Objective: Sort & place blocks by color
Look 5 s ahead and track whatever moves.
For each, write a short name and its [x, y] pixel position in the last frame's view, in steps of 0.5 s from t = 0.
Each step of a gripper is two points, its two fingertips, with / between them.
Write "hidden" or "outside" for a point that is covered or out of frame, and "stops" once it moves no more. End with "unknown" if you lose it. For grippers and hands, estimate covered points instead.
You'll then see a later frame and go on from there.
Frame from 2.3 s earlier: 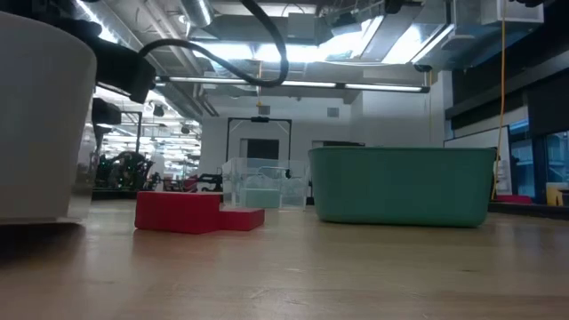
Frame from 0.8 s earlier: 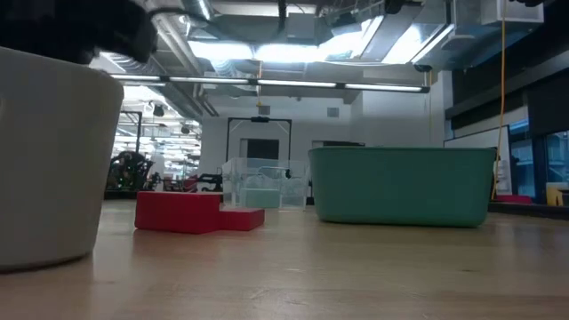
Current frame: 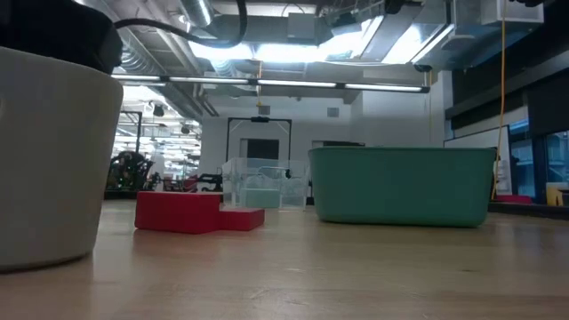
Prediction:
white plastic basket: [53, 158] [54, 142] [55, 108] [57, 108] [56, 125] [46, 157] stops

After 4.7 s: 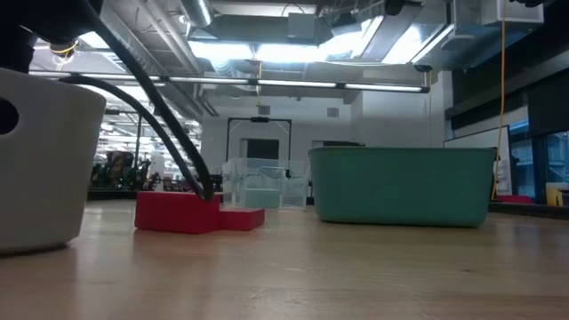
robot's left gripper: outside outside outside [44, 145]/[44, 145] [3, 137]/outside [8, 176]/outside outside [6, 164]/outside outside outside outside

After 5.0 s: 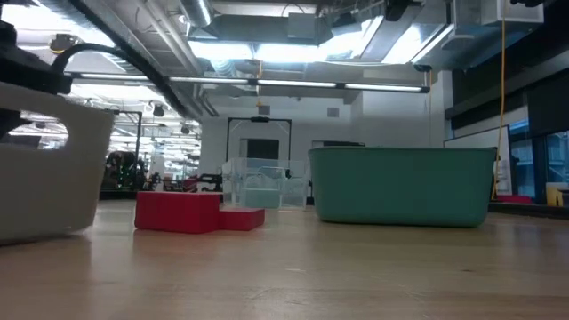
robot's left gripper: outside outside outside outside outside outside outside [368, 143]/[368, 143] [356, 162]/[361, 161] [337, 88]/[346, 79] outside

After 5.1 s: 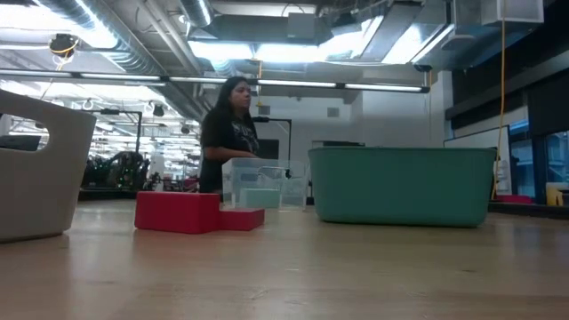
robot's left gripper: outside outside [209, 77]/[192, 34] [204, 173]/[169, 164] [190, 215]/[152, 219] [185, 211]/[168, 213] outside outside outside outside outside

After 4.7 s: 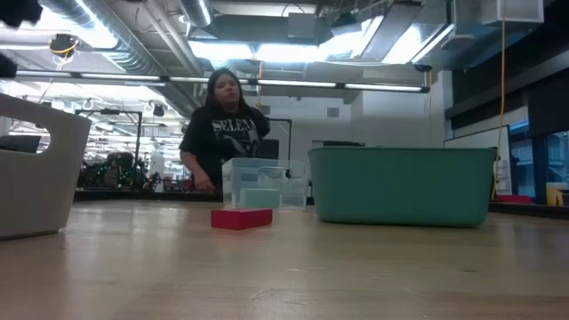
robot's left gripper: outside outside outside outside [144, 10]/outside [216, 81]/[226, 55] [258, 167]/[287, 157] [229, 194]/[263, 191] [230, 222]/[267, 220] [237, 223]/[254, 223] [256, 150]/[268, 146]

